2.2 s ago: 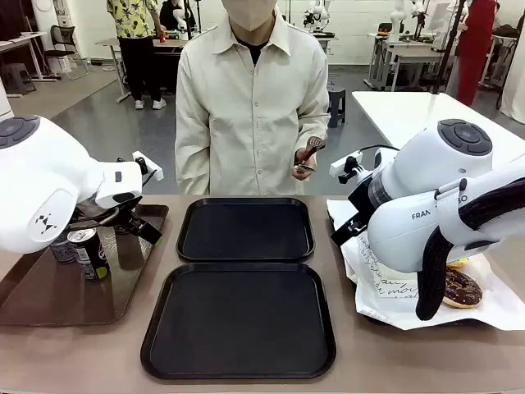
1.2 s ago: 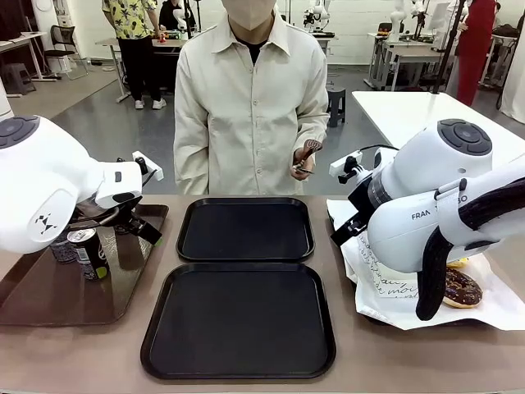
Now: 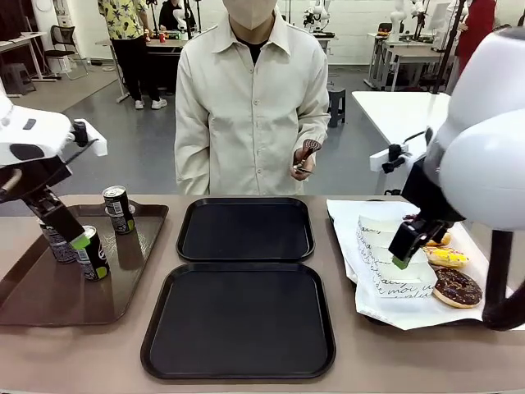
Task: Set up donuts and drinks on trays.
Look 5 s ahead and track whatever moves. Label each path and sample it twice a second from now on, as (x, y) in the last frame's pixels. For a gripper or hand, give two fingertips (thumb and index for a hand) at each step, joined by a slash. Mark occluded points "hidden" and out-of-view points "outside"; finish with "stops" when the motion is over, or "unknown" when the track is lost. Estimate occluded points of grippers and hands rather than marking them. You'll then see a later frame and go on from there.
metal tongs: (306, 157) (306, 157) (306, 158) (306, 157) (306, 157) (351, 158) (409, 165) (455, 190) (446, 194) (424, 182) (392, 171)
chocolate donut with white sprinkles: (423, 222) (423, 222) (423, 222) (423, 222) (423, 222) (423, 222) (423, 222) (422, 222) (419, 214) (418, 187) (391, 167)
white paper box with script: (382, 229) (382, 229) (382, 229) (382, 229) (382, 229) (382, 229) (382, 229) (382, 229) (382, 229) (382, 229) (353, 220)
hand on the left: outside outside outside outside outside outside outside outside (227, 191)/(222, 196) (313, 205)/(312, 217) (335, 205)/(337, 221)
hand on the right: (302, 154)/(303, 167) (302, 155)/(303, 168) (302, 155)/(303, 168) (302, 155)/(303, 168) (302, 156)/(303, 168) (353, 155)/(357, 168) (414, 159)/(424, 171) (453, 178)/(476, 188) (447, 181)/(464, 193) (418, 177)/(431, 187) (387, 171)/(396, 181)
robot's left gripper: (84, 246)/(60, 220) (92, 230)/(67, 220) (53, 175)/(41, 199) outside outside outside outside outside outside outside (94, 189)/(48, 191)
robot's right gripper: (432, 242)/(398, 265) (448, 240)/(423, 240) (505, 220)/(517, 185) outside outside outside stops

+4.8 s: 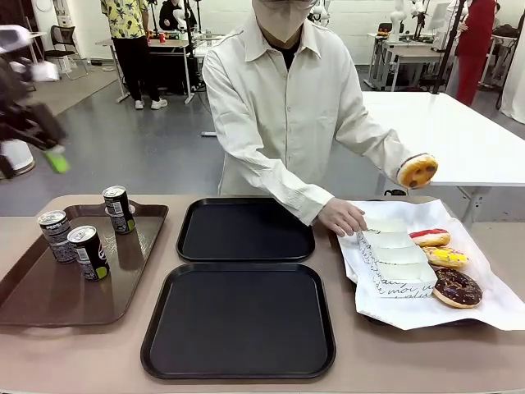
black and lime soda can: (89, 254) (89, 254) (89, 254) (89, 254) (89, 254) (89, 254) (89, 254) (89, 254) (86, 254) (60, 220) (50, 209)
metal tongs: (410, 175) (365, 165) (309, 161) (291, 164) (304, 156) (320, 154) (331, 153) (318, 152) (302, 155) (312, 159) (359, 167)
chocolate donut with white sprinkles: (418, 171) (352, 163) (275, 163) (252, 181) (260, 192) (274, 212) (284, 230) stops
white paper box with script: (382, 229) (310, 207) (249, 190) (249, 196) (258, 203) (273, 223) (284, 239) stops
hand on the left: (364, 213)/(366, 229) (292, 193)/(294, 208) (233, 176)/(235, 191) (233, 177)/(233, 191) (241, 186)/(242, 200) (255, 207)/(257, 221) (264, 225)/(267, 240) (225, 167)/(221, 175) outside outside outside
hand on the right: (401, 175)/(412, 184) (366, 165)/(372, 176) (319, 158)/(322, 169) (304, 156)/(305, 169) (313, 158)/(315, 170) (322, 157)/(325, 168) (328, 156)/(331, 166) (316, 157)/(319, 167) (300, 158)/(304, 168) (312, 161)/(317, 171) (360, 163)/(370, 173)
robot's left gripper: (60, 171)/(13, 179) (98, 198)/(55, 195) (98, 201)/(56, 198) (97, 204)/(55, 200) (96, 224)/(52, 222) (100, 232)/(56, 232) (105, 239)/(62, 242) (99, 239)/(78, 242) (91, 241)/(82, 241) (81, 196)/(51, 196) (63, 194)/(32, 193)

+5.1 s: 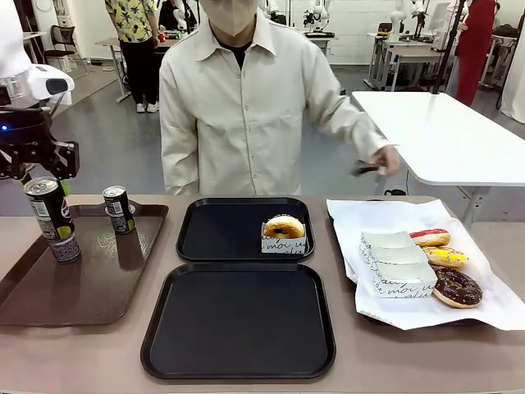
black and lime soda can: (50, 209) (98, 200) (167, 195) (210, 202) (208, 210) (155, 225) (141, 227) (127, 230) (137, 225) (176, 214) (160, 221)
metal tongs: (373, 170) (440, 186) (461, 199) (447, 185) (408, 165) (374, 163) (351, 153) (327, 144) (293, 145) (287, 150) (310, 143)
red glazed donut: (429, 238) (428, 238) (427, 237) (421, 216) (414, 159) (382, 149) (348, 139) (313, 128) (264, 134) (243, 172) (264, 216)
white paper box with script: (388, 245) (388, 245) (386, 245) (386, 245) (386, 245) (386, 245) (324, 220) (261, 194) (224, 178) (244, 189) (268, 230)
hand on the left: outside outside outside outside (276, 168)/(273, 177) (362, 222)/(368, 234) (302, 199)/(307, 212) (243, 176)/(245, 189) (208, 161)/(209, 174) (224, 171)/(228, 185) (241, 196)/(244, 210)
hand on the right: (375, 163)/(386, 173) (441, 172)/(460, 182) (462, 185)/(477, 204) (450, 170)/(464, 178) (399, 167)/(411, 171) (366, 168)/(373, 174) (349, 159)/(353, 166) (331, 149)/(333, 158) (304, 145)/(304, 156) (299, 149)/(296, 161) (319, 149)/(319, 160)
robot's left gripper: (65, 193)/(34, 193) (119, 183)/(92, 179) (181, 183)/(157, 179) (222, 190)/(199, 188) (222, 197)/(199, 195) (178, 212)/(154, 206) (129, 219)/(103, 214) (129, 220)/(103, 215) (154, 209)/(130, 205) (204, 199)/(183, 197) (148, 215)/(127, 211)

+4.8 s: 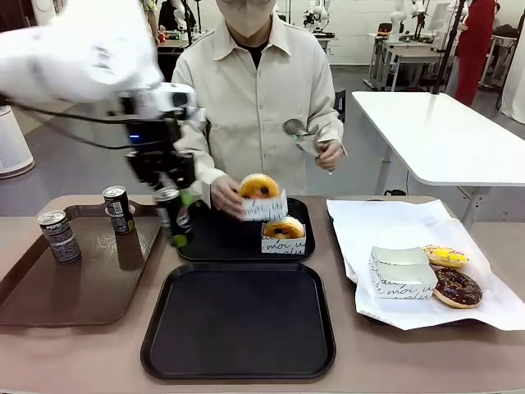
black and lime soda can: (173, 217) (141, 227) (108, 238) (131, 234) (169, 226) (206, 219) (212, 219) stops
metal tongs: (307, 142) (316, 144) (325, 146) (318, 146) (307, 146) (297, 145) (342, 160) (418, 184) (482, 215) (475, 229) (435, 205)
red glazed donut: (258, 191) (273, 254) (288, 317) (291, 330) stops
yellow glazed donut: (445, 257) (445, 257) (445, 257) (445, 257) (445, 257) (445, 257) (445, 257) (445, 257) (445, 257) (441, 257) (423, 215)
white paper box with script: (263, 206) (276, 266) (289, 325) (291, 337) stops
hand on the left: (241, 188)/(244, 203) (242, 207)/(244, 221) (243, 226)/(244, 239) outside outside outside outside outside outside outside outside
hand on the right: (318, 148)/(317, 159) (320, 151)/(322, 161) (323, 154)/(326, 163) (315, 154)/(318, 164) (305, 154)/(308, 164) (296, 154)/(298, 165) (342, 161)/(352, 173) (418, 176)/(435, 188) (473, 201)/(500, 210) (471, 217)/(492, 231) (428, 198)/(446, 208)
robot's left gripper: (193, 202)/(172, 199) (96, 233)/(75, 227) (108, 230)/(86, 224) (160, 212)/(136, 207) (207, 203)/(185, 200) (225, 206)/(204, 204) (225, 206)/(196, 204) (228, 195)/(192, 194) (225, 193)/(187, 192) (228, 195)/(190, 194) (157, 178)/(117, 178)

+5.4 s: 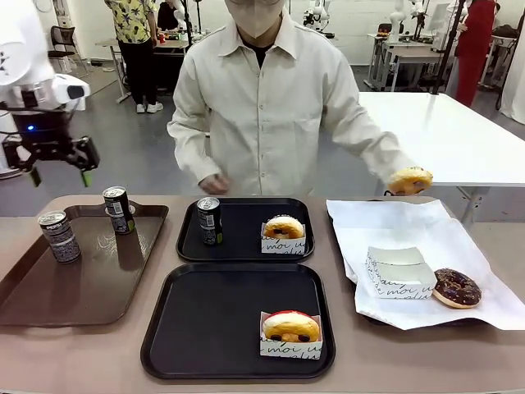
gray printed soda can: (59, 236) (59, 236) (59, 236) (59, 236) (59, 236) (59, 236) (59, 236) (62, 236) (55, 231) (11, 220) (7, 220)
metal tongs: (404, 185) (388, 177) (376, 169) (364, 161) (328, 153) (290, 153) (300, 147) (324, 140) (321, 139) (307, 141) (308, 144)
yellow glazed donut: (409, 181) (398, 172) (388, 160) (372, 146) (320, 139) (261, 155) (252, 178) (272, 200) (280, 207) stops
white paper box with script: (395, 263) (395, 263) (383, 241) (334, 192) (234, 171) (236, 174) (252, 188) (273, 207) (281, 213) stops
hand on the left: (229, 182)/(226, 191) (323, 224)/(314, 231) (367, 224)/(358, 235) (317, 170)/(317, 190) (221, 153)/(219, 168) (221, 155)/(221, 168) (235, 173)/(239, 185) (254, 194)/(257, 205) outside outside outside
hand on the right: (394, 184)/(409, 190) (375, 179)/(387, 186) (362, 174)/(371, 181) (355, 167)/(361, 175) (329, 158)/(329, 168) (298, 151)/(297, 162) (303, 150)/(303, 160) (321, 149)/(323, 159) (317, 150)/(319, 160) (303, 154)/(305, 163) (304, 154)/(305, 164)
robot's left gripper: (90, 183)/(43, 184) (76, 189)/(29, 190) (76, 190)/(29, 190) (64, 205)/(17, 210) (65, 210)/(22, 218) (77, 224)/(35, 230) (79, 224)/(41, 228) (75, 228)/(48, 231) (72, 227)/(47, 229) (27, 208)/outside (12, 207)/outside

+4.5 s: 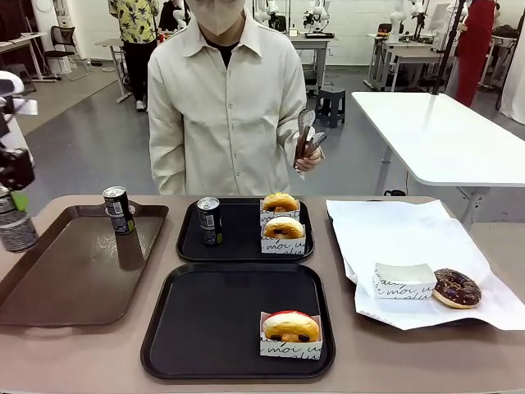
gray printed soda can: (11, 220) (7, 220) (57, 227) (107, 234) (152, 241) (173, 250) (112, 257) (68, 263) (121, 256) (158, 259) (119, 270)
metal tongs: (307, 141) (308, 144) (328, 149) (349, 153) (376, 167) (427, 221) (427, 226) (403, 203) (321, 147) (331, 127) (348, 120)
chocolate donut with colored sprinkles: (456, 288) (456, 288) (456, 288) (456, 288) (456, 288) (456, 288) (442, 272) (399, 222) (281, 156) (277, 199) (289, 257)
white paper box with script: (404, 281) (404, 281) (404, 281) (404, 281) (390, 262) (320, 167) (279, 164) (250, 165) (259, 167) (277, 214) (288, 269)
hand on the left: outside outside outside outside (377, 258)/(372, 276) (304, 163)/(304, 176) (261, 153)/(265, 168) (230, 149)/(237, 166) (236, 152)/(246, 169) (256, 194)/(258, 213) (268, 245)/(267, 268)
hand on the right: (303, 154)/(305, 163) (304, 154)/(305, 164) (321, 154)/(327, 164) (339, 153)/(349, 163) (361, 161)/(376, 171) (404, 203)/(424, 213) (406, 210)/(425, 217) (392, 192)/(408, 199) (333, 143)/(334, 155) (336, 136)/(337, 147) (346, 135)/(348, 146)
robot's left gripper: (27, 208)/outside (12, 207)/outside (33, 209)/(2, 207) (109, 227)/(84, 217) (172, 242)/(152, 229) (185, 246)/(165, 235) (60, 260)/(46, 246) (74, 257)/(59, 245) (130, 251)/(112, 238) (176, 250)/(157, 239) (144, 268)/(127, 256)

